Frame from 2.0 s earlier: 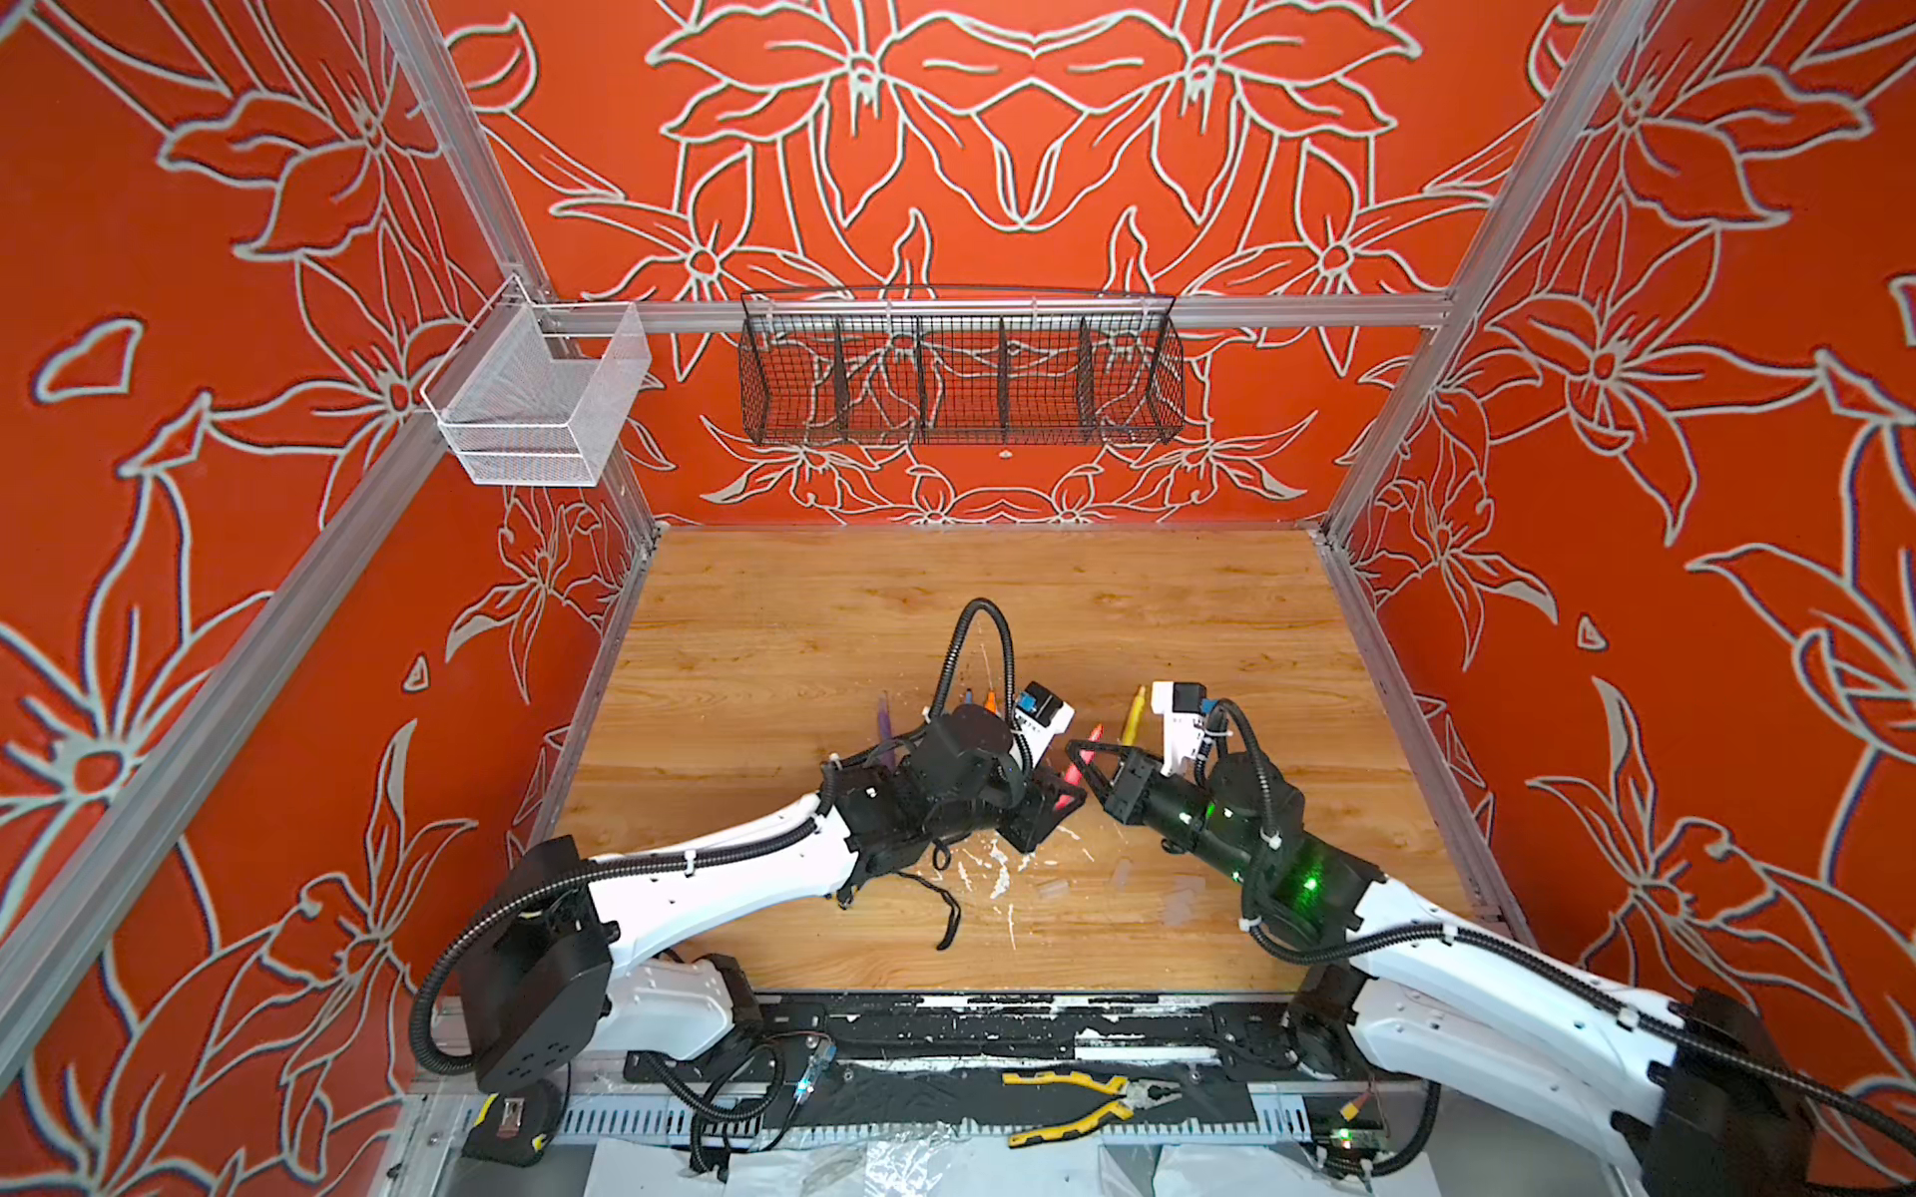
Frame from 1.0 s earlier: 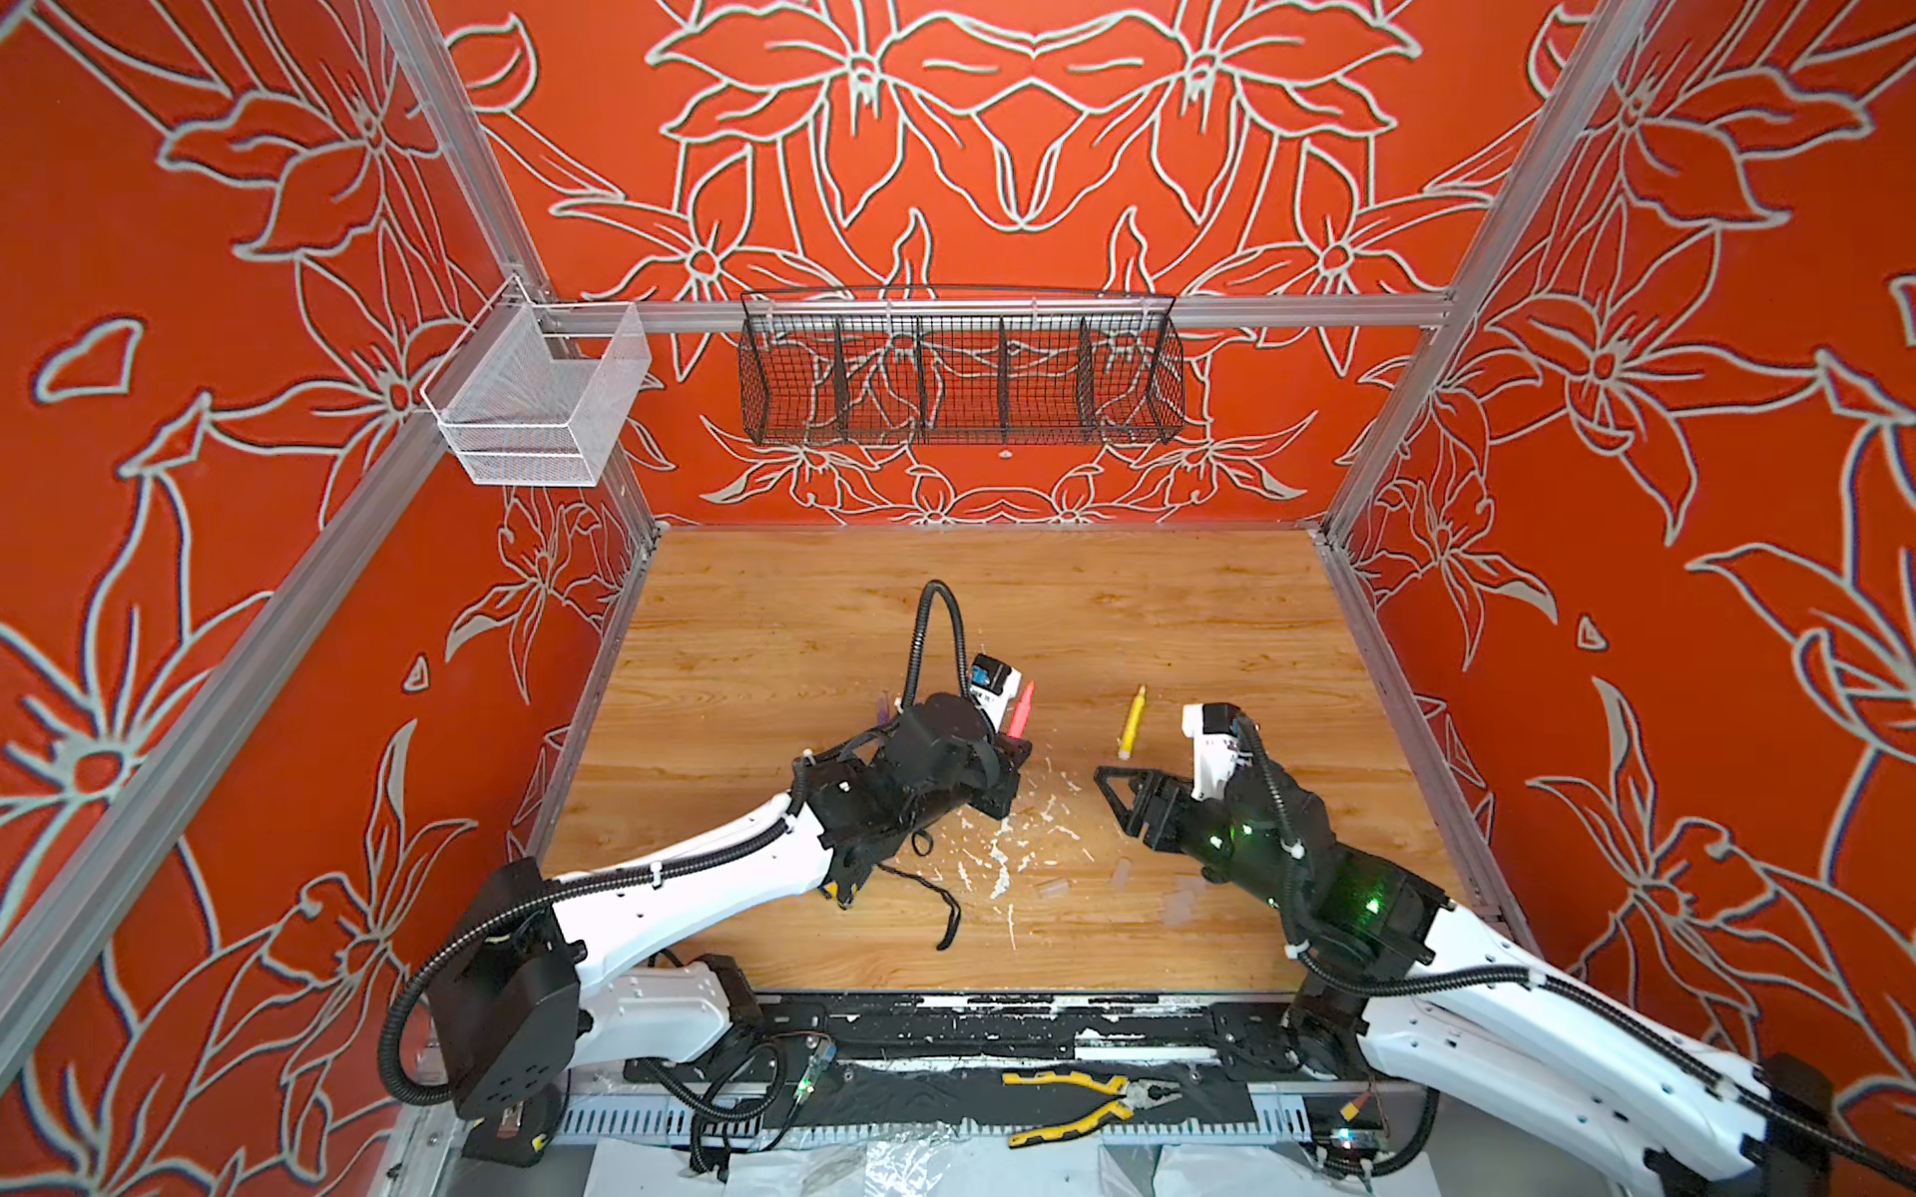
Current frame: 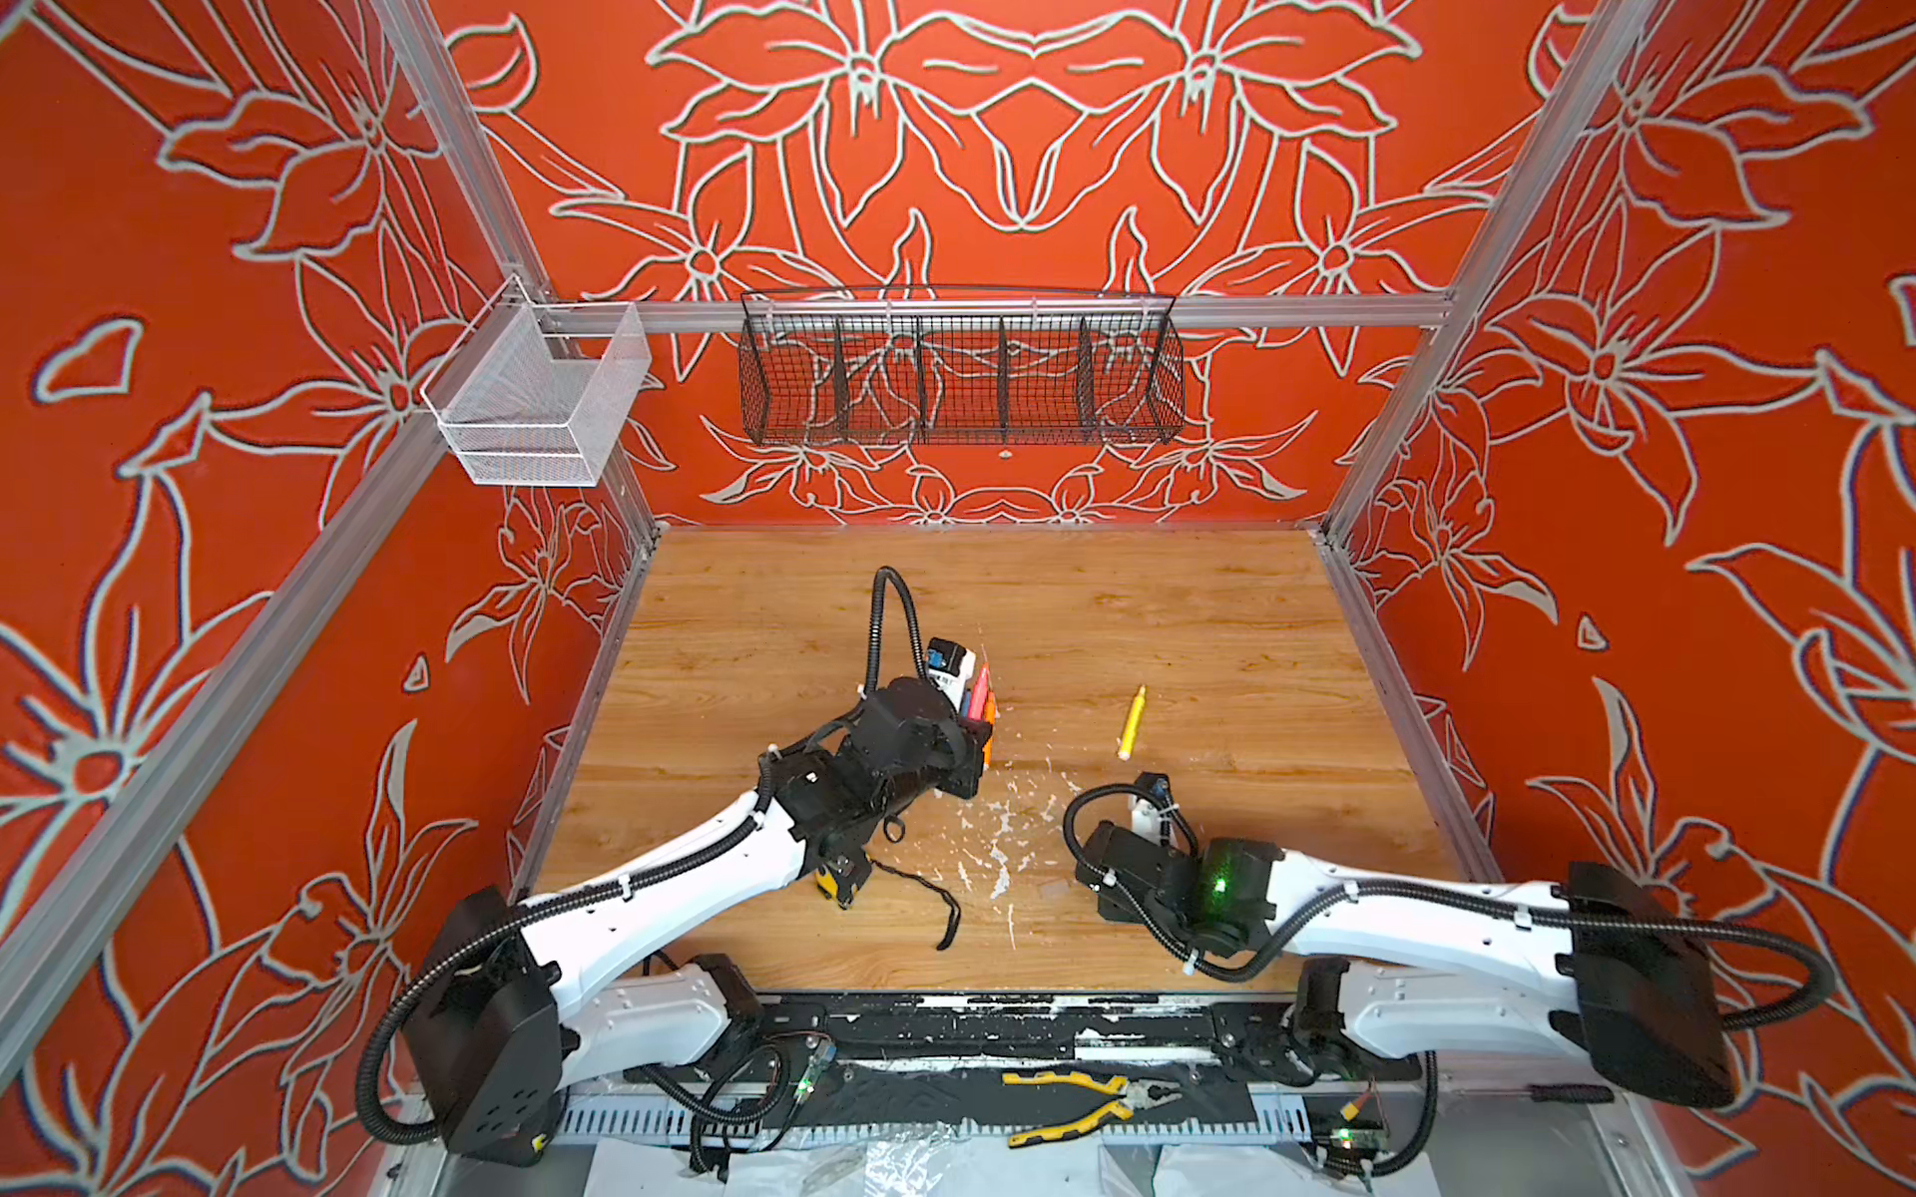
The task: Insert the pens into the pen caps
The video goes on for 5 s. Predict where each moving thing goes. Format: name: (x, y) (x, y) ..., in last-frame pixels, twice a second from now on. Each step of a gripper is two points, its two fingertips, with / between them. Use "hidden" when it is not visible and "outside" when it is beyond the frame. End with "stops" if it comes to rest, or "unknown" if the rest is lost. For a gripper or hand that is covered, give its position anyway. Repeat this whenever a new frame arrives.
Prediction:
pink pen: (976, 709) (976, 712) (976, 712) (967, 721) (961, 736) (982, 748) (993, 759) (1002, 766) stops
clear pen cap: (1069, 865) hidden hidden hidden hidden hidden hidden (1099, 722) (1069, 710) (1039, 697) (1033, 694)
left gripper: (964, 727)/(991, 733) (964, 730)/(991, 736) (964, 730)/(991, 736) (955, 742)/(982, 748) (949, 754)/(976, 763) (967, 769)/(997, 778) (978, 778)/(1008, 787) (988, 784)/(1018, 793) (995, 782)/(1027, 791) stops
right gripper: (1078, 859)/(1084, 883) (1060, 859)/(1066, 883) (1054, 859)/(1060, 883) (1045, 862)/(1051, 880) (1036, 859)/(1042, 874) (1087, 832)/(1090, 847) (1105, 759)/(1101, 770) (1105, 709)/(1096, 718) (1077, 694)/(1068, 703) (1048, 679)/(1039, 688) (1042, 679)/(1030, 688)

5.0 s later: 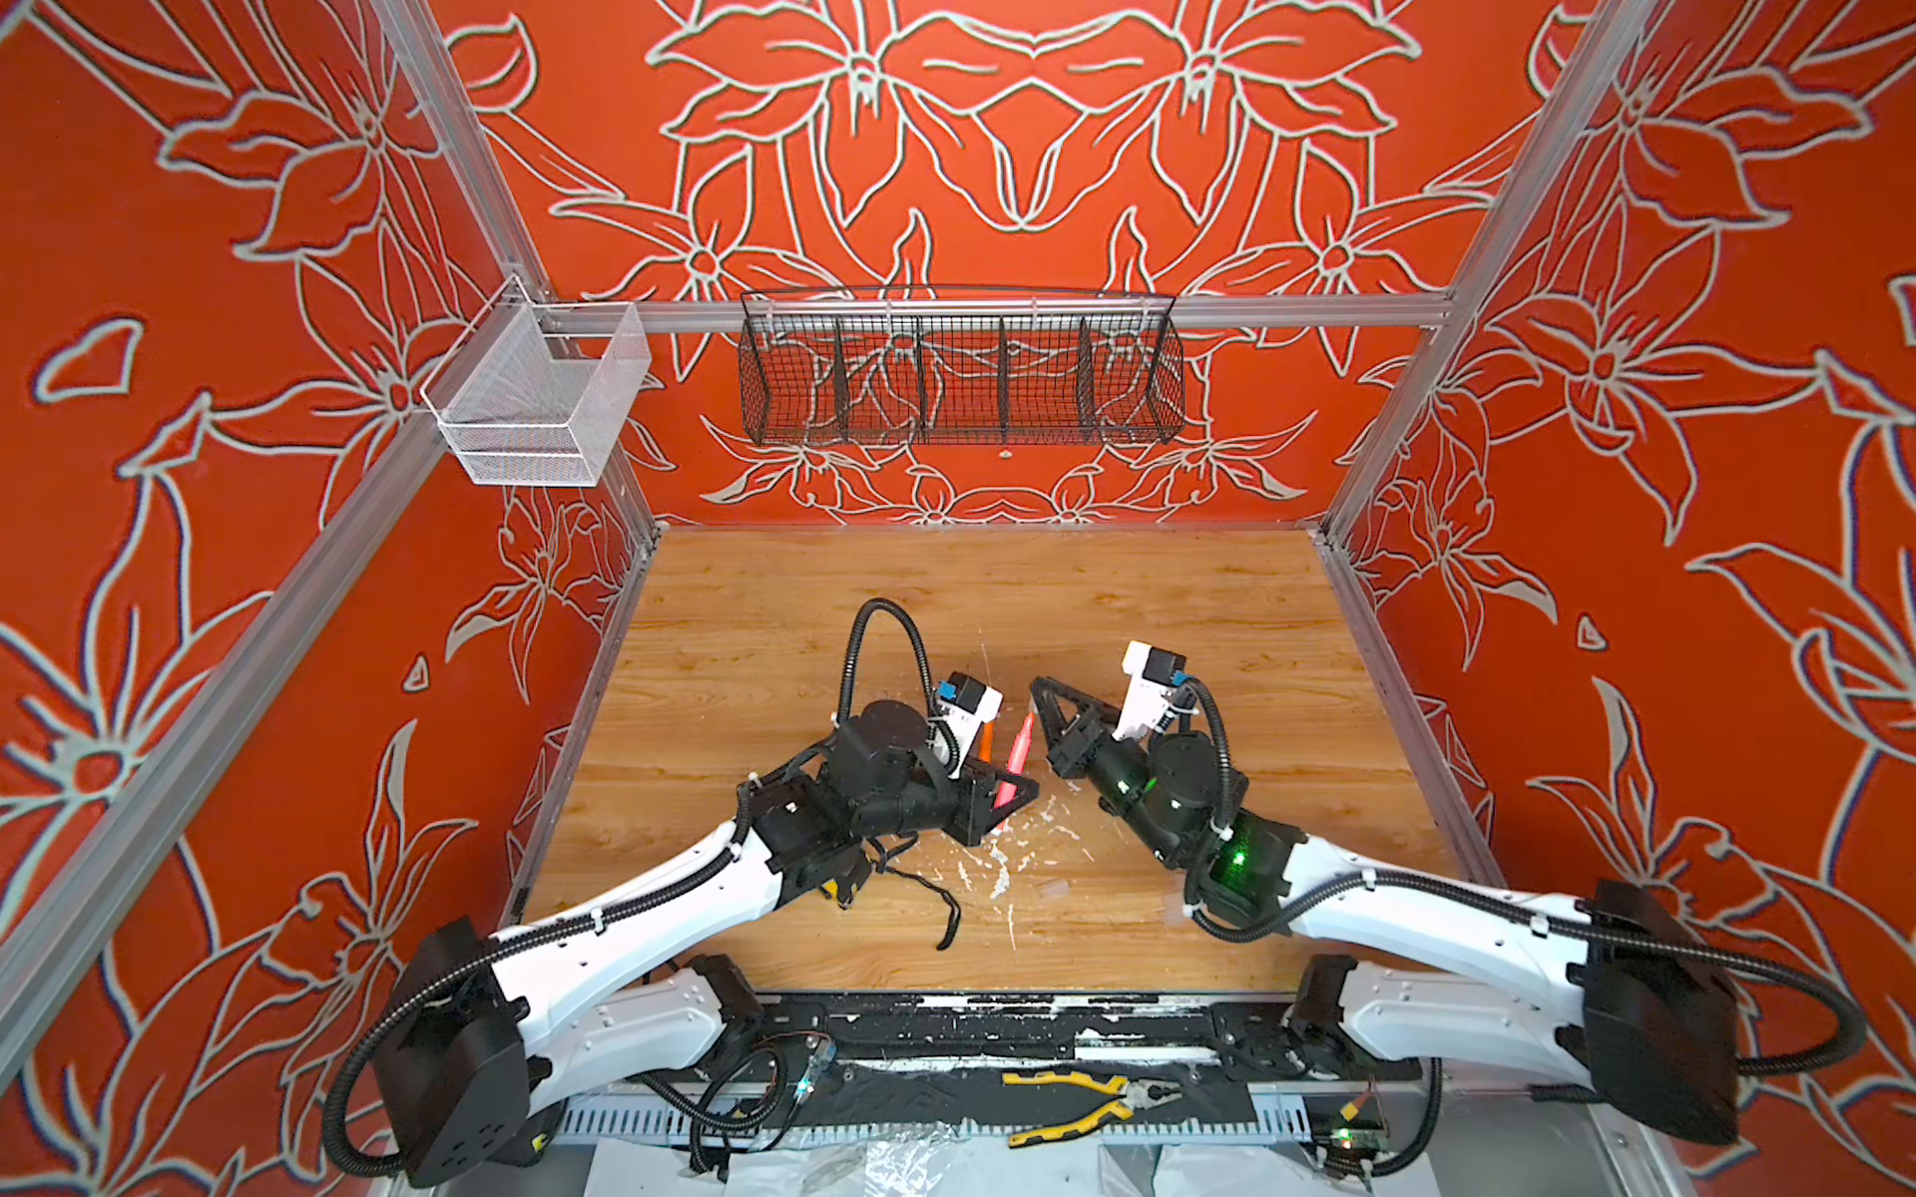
pink pen: (1015, 763) (1015, 760) (1014, 752) (1012, 744) (1012, 732) (1012, 741) (1012, 763) (1015, 775) (1019, 770) (1039, 748) (1053, 734)
clear pen cap: (1033, 694) (1030, 688) (1028, 687) (1027, 686) (1027, 681) (1029, 696) (1033, 724) (1036, 736) (1040, 731) (1060, 710) (1077, 698)
left gripper: (1003, 781)/(1036, 790) (1003, 778)/(1036, 787) (1002, 769)/(1034, 778) (1000, 759)/(1033, 768) (998, 749)/(1031, 758) (997, 759)/(1030, 768) (997, 781)/(1030, 790) (1000, 787)/(1033, 799) (1004, 783)/(1036, 794) (1024, 763)/(1054, 770) (1038, 749)/(1068, 758)
right gripper: (1042, 679)/(1030, 688) (1039, 673)/(1030, 682) (1036, 673)/(1027, 682) (1033, 673)/(1024, 682) (1033, 693)/(1022, 702) (1042, 704)/(1026, 713) (1057, 706)/(1036, 715) (1042, 712)/(1024, 724) (1047, 707)/(1032, 716) (1072, 683)/(1057, 695) (1087, 672)/(1075, 683)

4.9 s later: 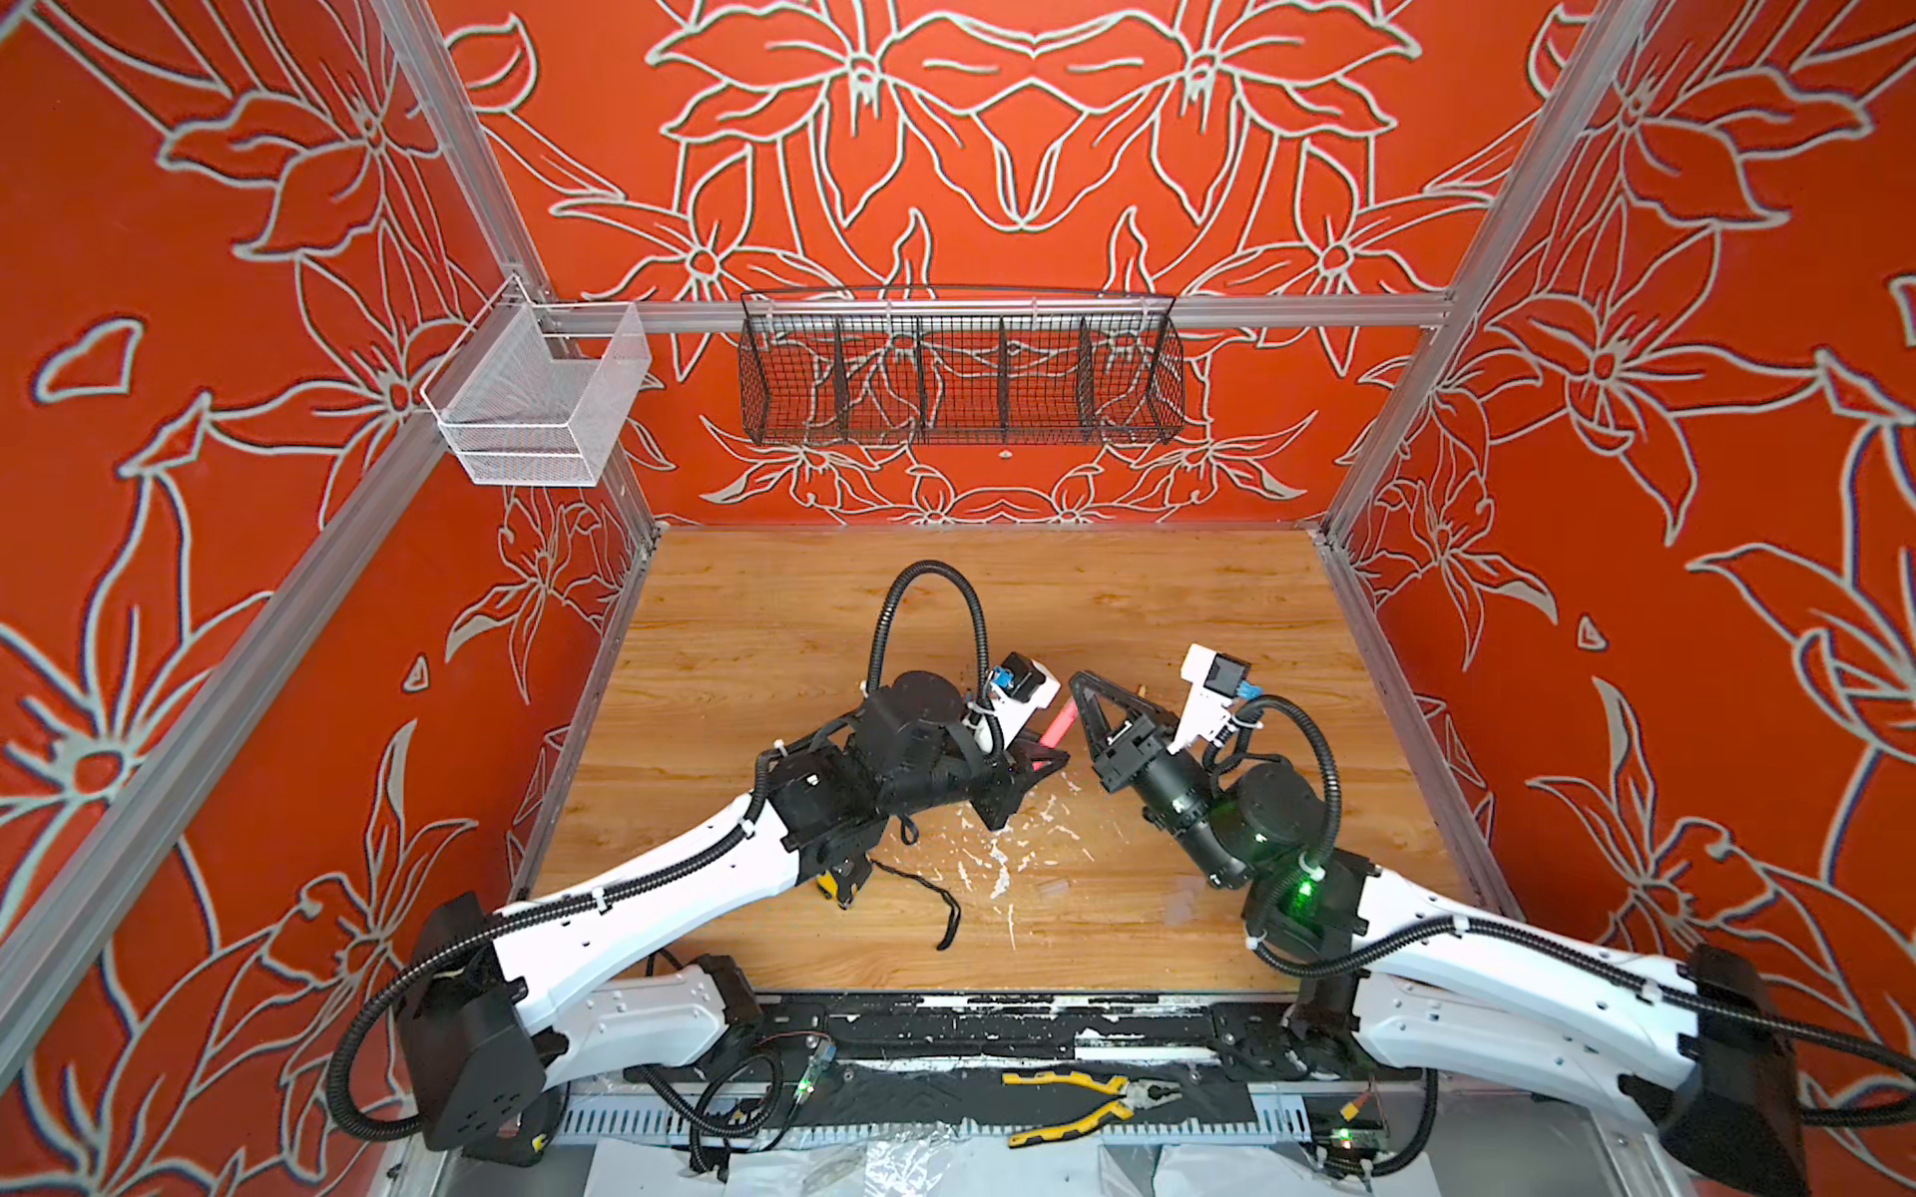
pink pen: (1051, 736) (1063, 724) (1044, 693) (1027, 691) (1021, 712) hidden hidden hidden hidden hidden hidden
clear pen cap: (1075, 700) (1087, 688) (1063, 653) (1042, 655) (1030, 685) hidden hidden hidden hidden hidden hidden
left gripper: (1036, 751)/(1066, 760) (1045, 739)/(1075, 748) (1028, 709)/(1060, 717) (1012, 712)/(1045, 718) (1009, 727)/(1033, 733) (1029, 752)/(1050, 758) (1003, 751)/(1024, 757) (916, 743)/(937, 747) (859, 741)/(882, 744) (869, 739)/(895, 743) (896, 735)/(925, 740)
right gripper: (1084, 673)/(1072, 685) (1099, 667)/(1087, 676) (1102, 716)/(1075, 725) (1126, 742)/(1081, 751) (1230, 691)/(1212, 745) (1260, 719)/(1235, 765) (1262, 730)/(1235, 777) stops

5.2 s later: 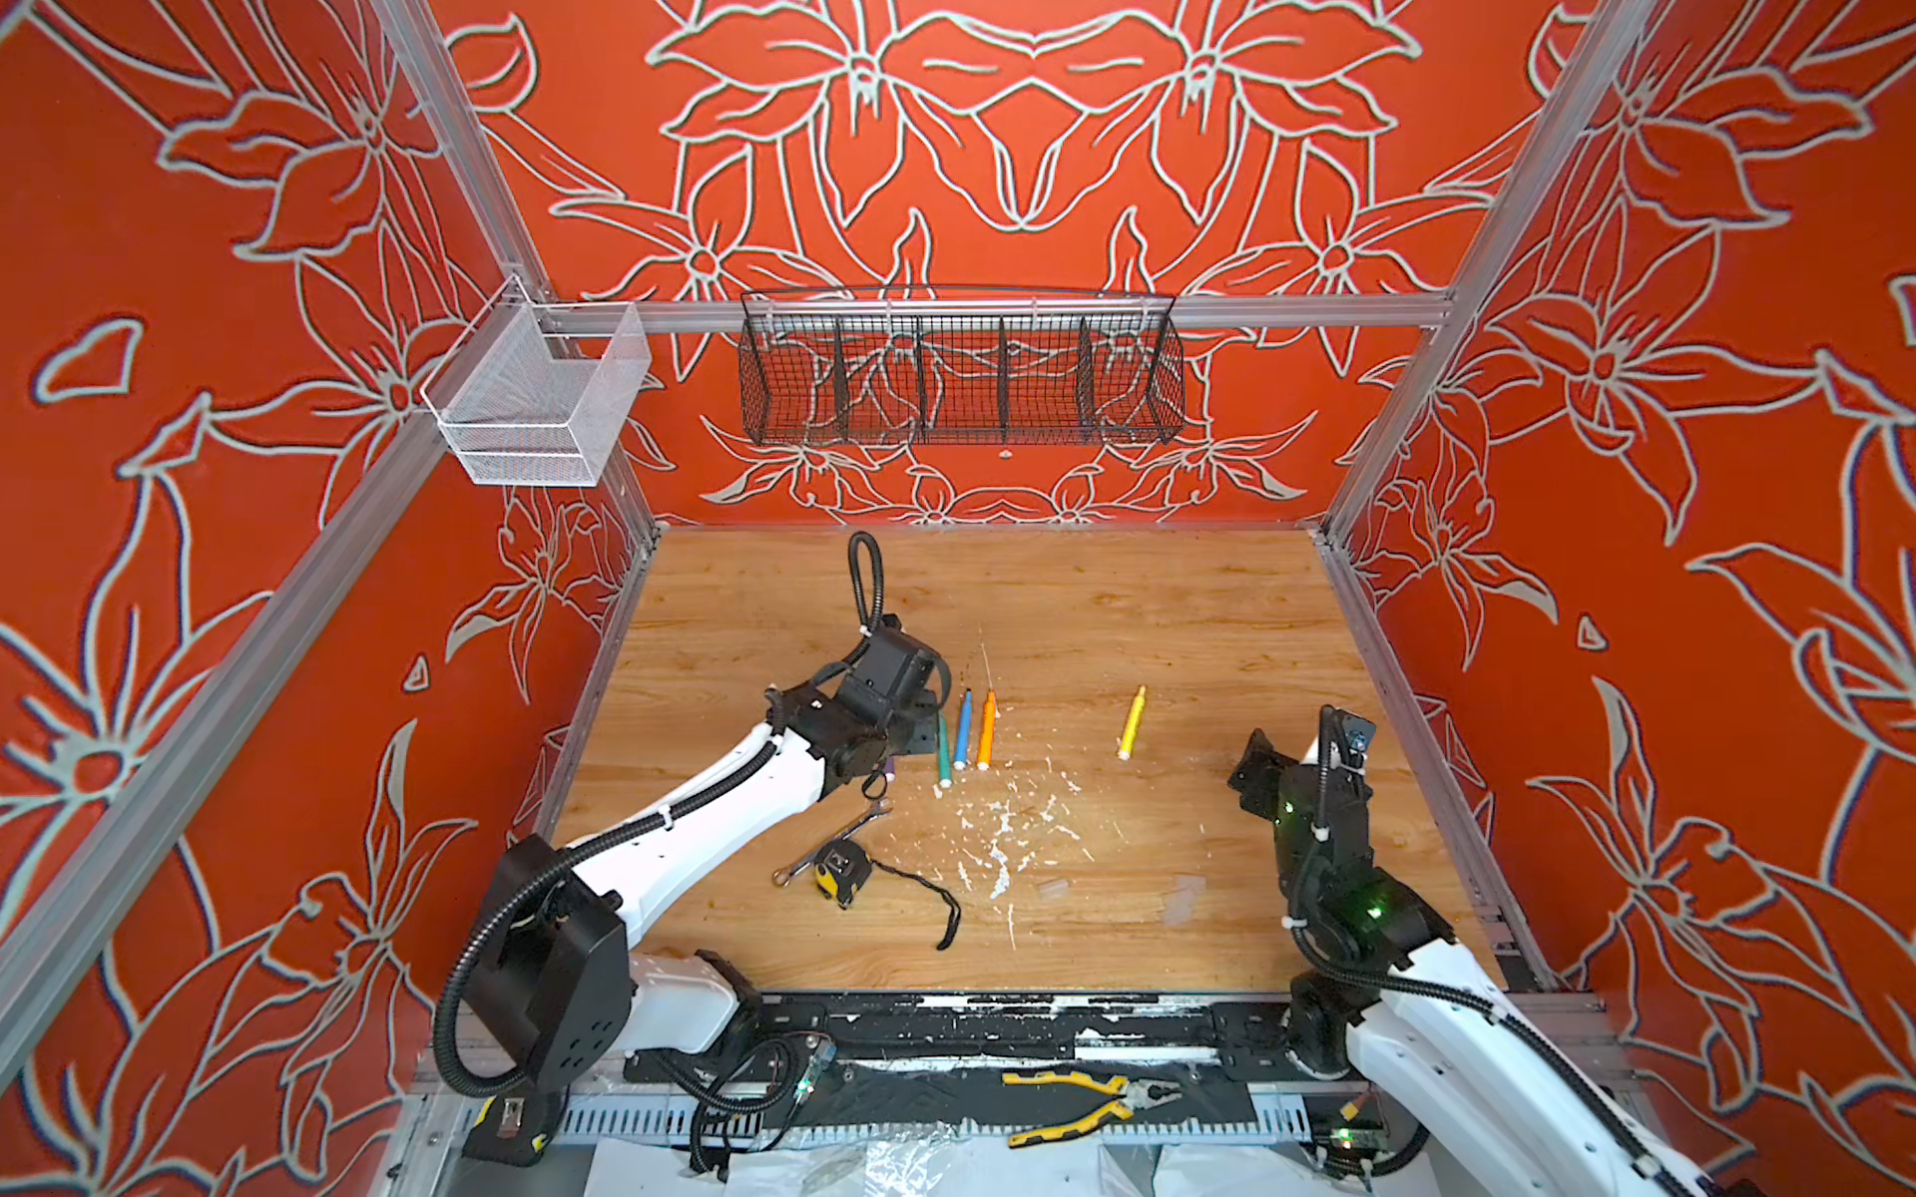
green pen: (943, 742) hidden hidden hidden hidden (988, 724) (1035, 758) (1046, 765) (1043, 768) (1013, 749) (970, 724)
left gripper: (907, 733)/(937, 739) (940, 757)/(973, 763) (934, 757)/(967, 763) (937, 757)/(958, 760) (943, 757)/(964, 760) (973, 745)/(994, 751) (1013, 779)/(1034, 788) (1023, 785)/(1044, 794) (1021, 787)/(1042, 795) (995, 767)/(1019, 774) (956, 742)/(983, 748)
right gripper: (1257, 733)/(1230, 781) (1254, 733)/(1227, 781) (1254, 733)/(1227, 781) (1254, 733)/(1227, 781) (1248, 730)/(1221, 781) (1141, 739)/(1132, 748) (1059, 752)/(1053, 763) (1033, 749)/(1031, 764) (1028, 751)/(1028, 766) (1040, 759)/(1038, 772) (1058, 784)/(1054, 796)

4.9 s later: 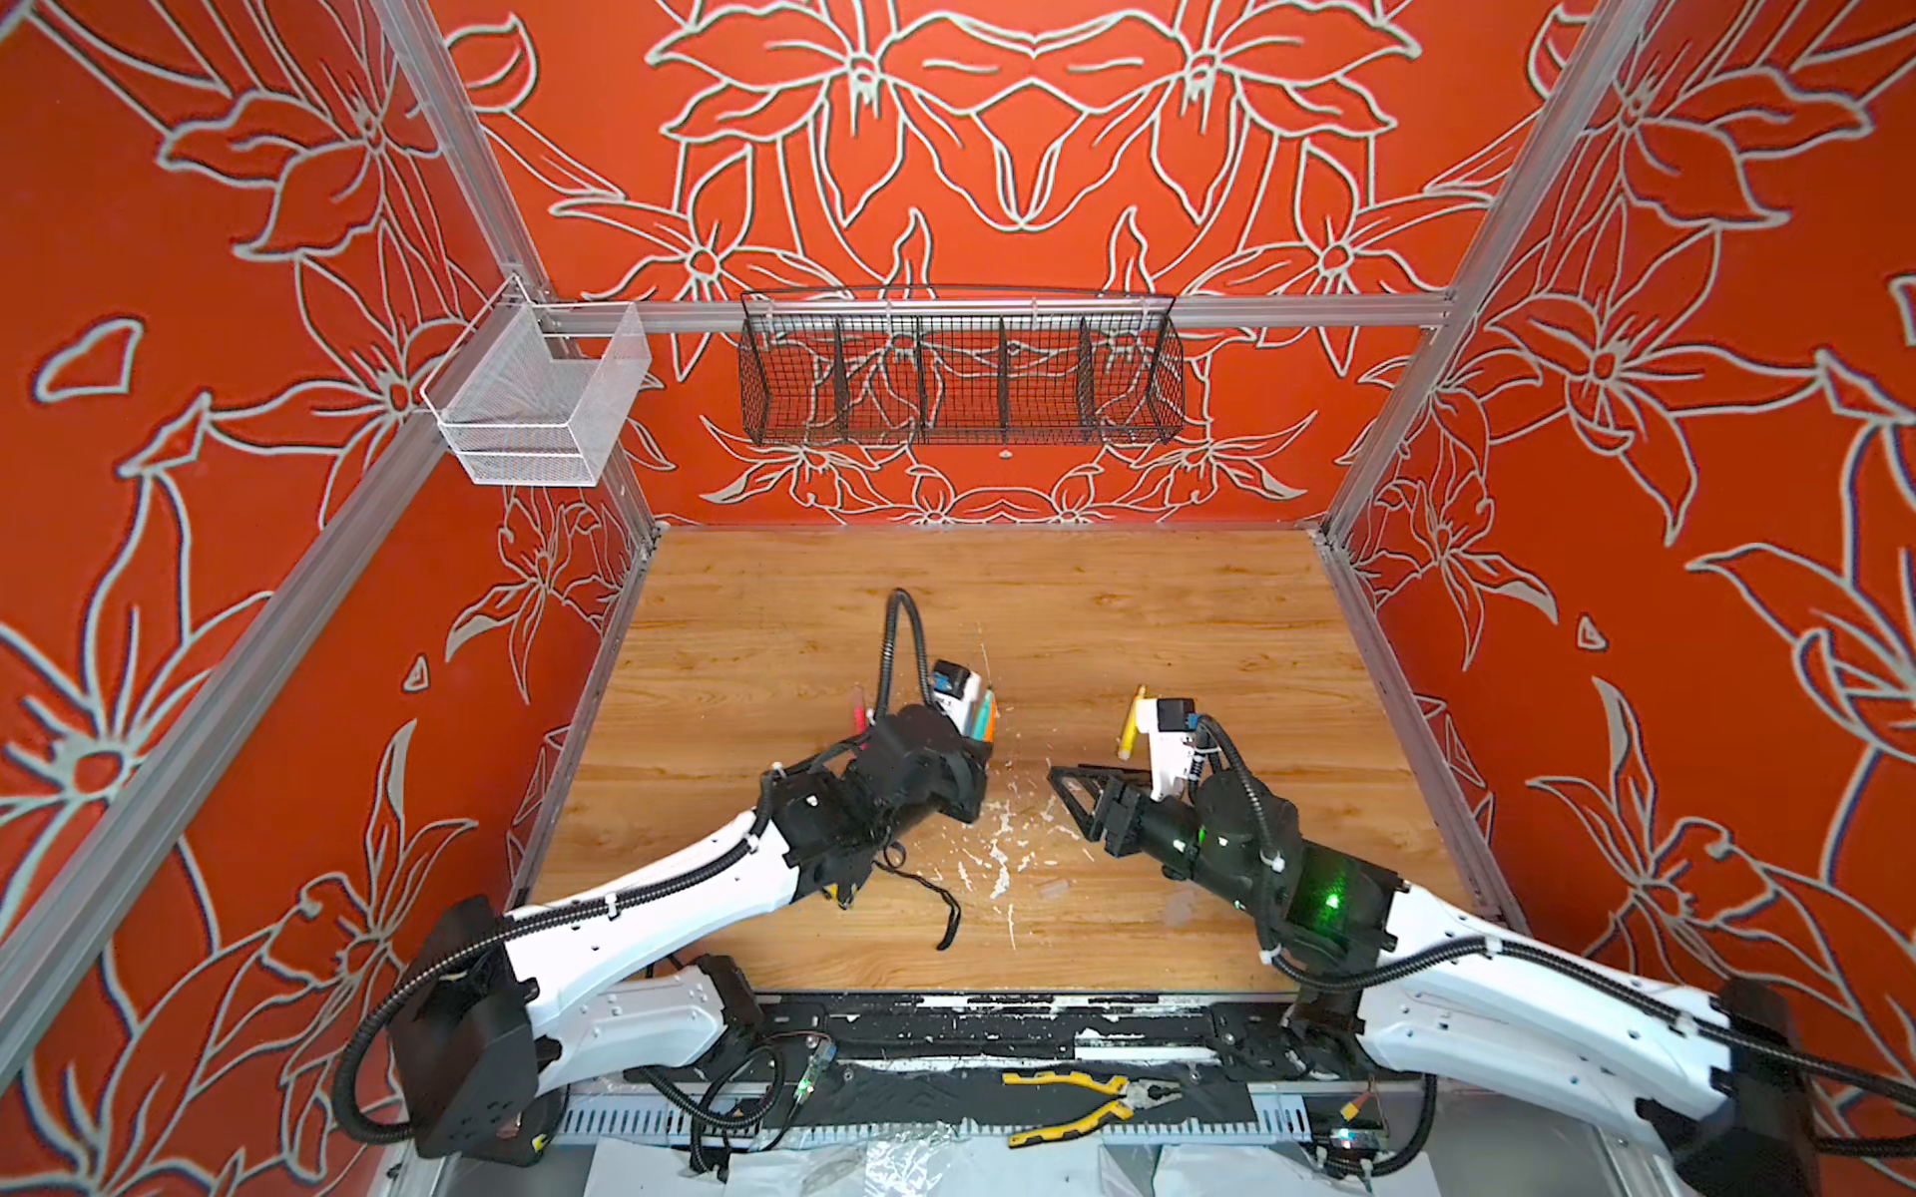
green pen: (979, 724) (936, 724) (917, 721) (912, 718) (908, 718) (904, 718) (903, 720) (901, 721) (914, 732) (958, 763) (1025, 805)
clear pen cap: (1033, 862) (1033, 862) hidden hidden hidden hidden hidden hidden hidden hidden (1117, 756)
left gripper: (964, 742)/(991, 748) (924, 740)/(951, 746) (905, 738)/(932, 744) (900, 736)/(927, 742) (896, 736)/(923, 742) (895, 736)/(922, 739) (894, 739)/(921, 742) (892, 742)/(919, 745) (903, 753)/(934, 758) (945, 782)/(978, 788) (1009, 820)/(1043, 827)
right gripper: (1057, 769)/(1051, 778) (1064, 843)/(1069, 868) (1044, 865)/(1054, 893) (1027, 859)/(1039, 886) (1034, 852)/(1046, 879) (1012, 853)/(1024, 880) (1010, 854)/(1021, 877) (1009, 856)/(1018, 874) (1031, 854)/(1038, 870) (1088, 818)/(1088, 830) (1123, 742)/(1114, 748)

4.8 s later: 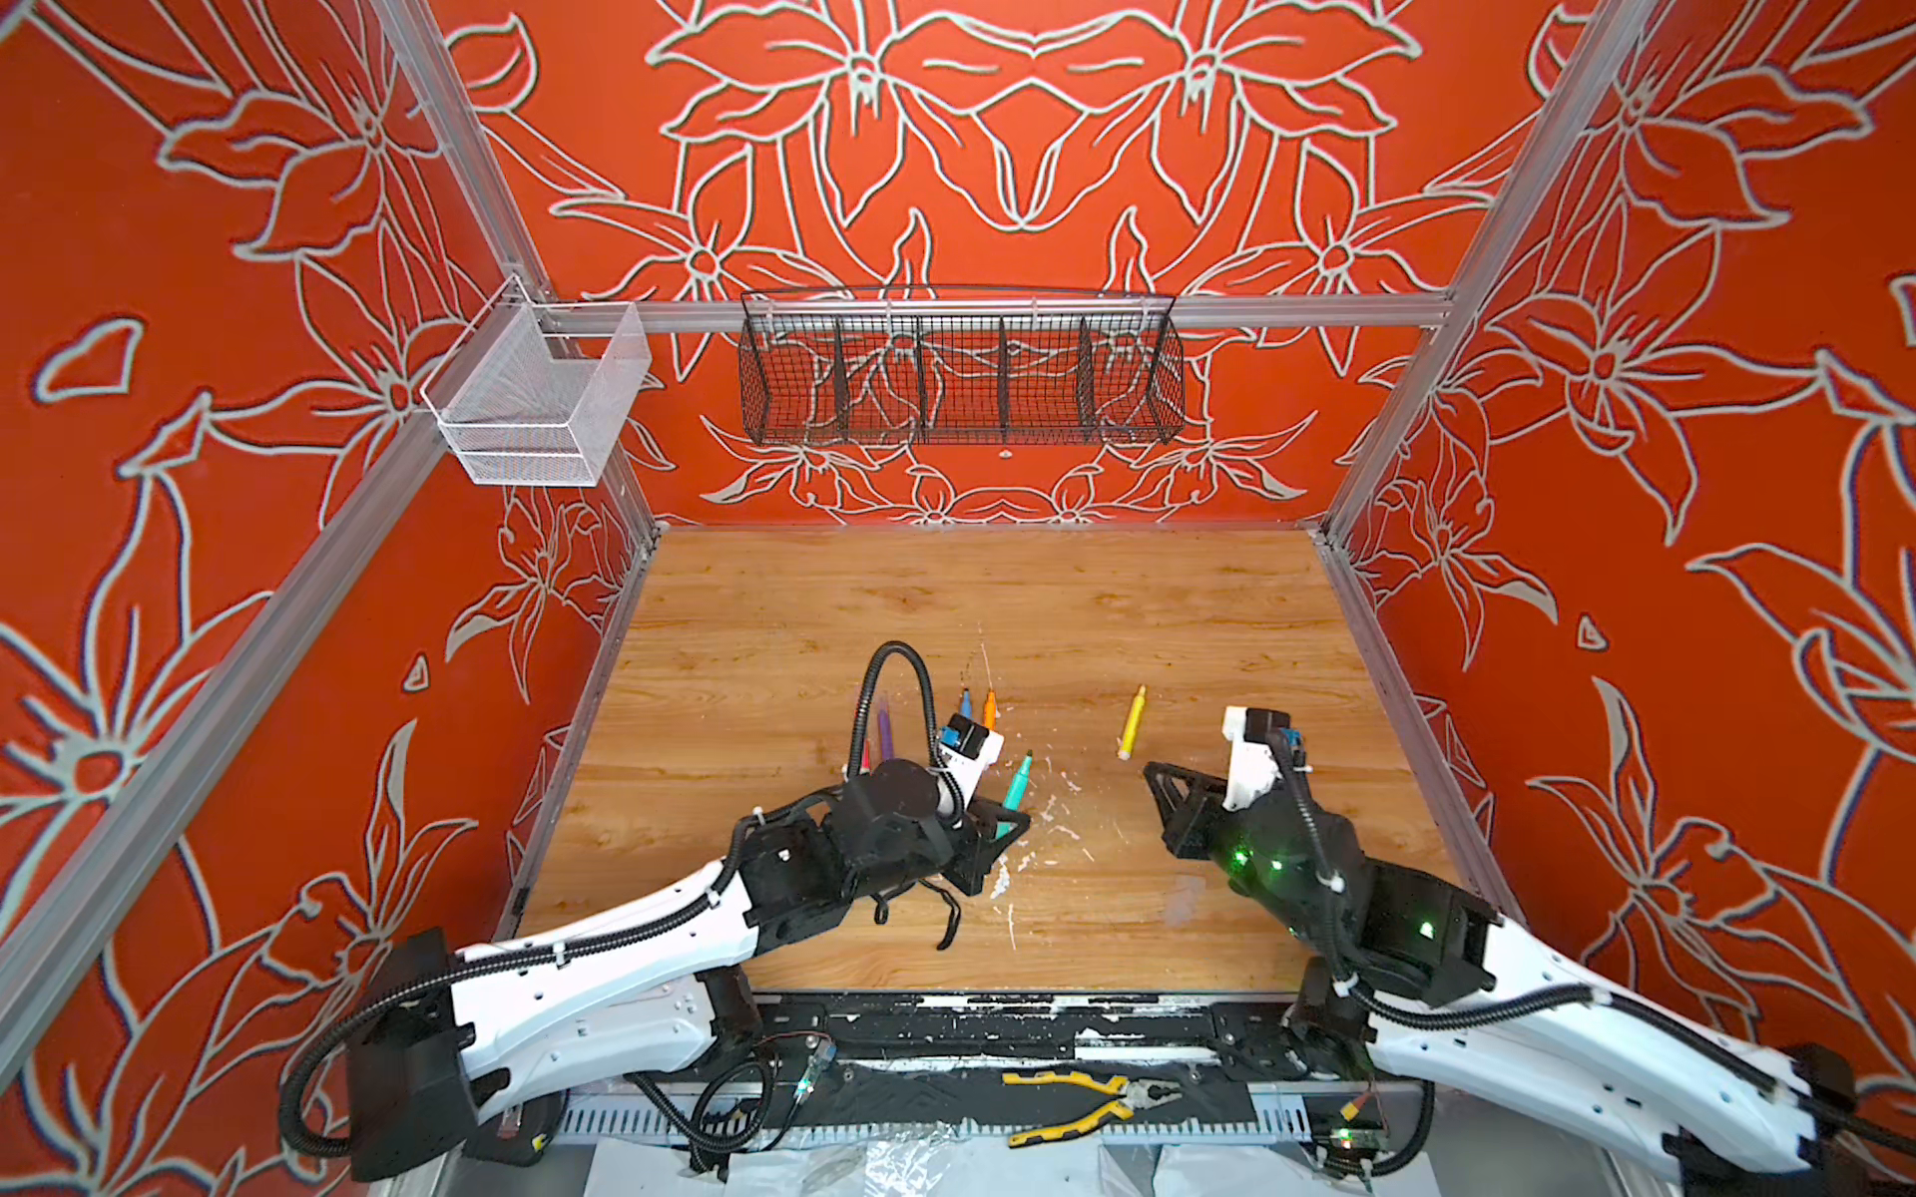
green pen: (1012, 799) (1039, 810) (1038, 806) (1036, 798) (1036, 794) (1035, 782) (1031, 762) (1037, 768) (1042, 798) (1047, 793) (1056, 777)
clear pen cap: (1147, 778) (1082, 731) (1061, 725) (1053, 731) (1051, 736) (1049, 732) (1044, 715) (1054, 724) (1066, 757) (1068, 751) (1080, 738)
left gripper: (997, 814)/(1030, 820) (1021, 825)/(1057, 834) (1020, 821)/(1056, 830) (1018, 813)/(1054, 822) (1018, 809)/(1054, 818) (1020, 795)/(1056, 803) (1015, 777)/(1051, 783) (1019, 782)/(1055, 789) (1024, 811)/(1060, 820) (1026, 807)/(1062, 816) (1038, 790)/(1071, 799)
right gripper: (1153, 766)/(1144, 772) (1089, 716)/(1079, 722) (1070, 708)/(1058, 714) (1062, 716)/(1050, 722) (1057, 722)/(1045, 728) (1056, 727)/(1044, 733) (1060, 738)/(1045, 746) (1093, 743)/(1066, 749) (1081, 733)/(1057, 739) (1074, 729)/(1060, 735) (1086, 710)/(1073, 716)

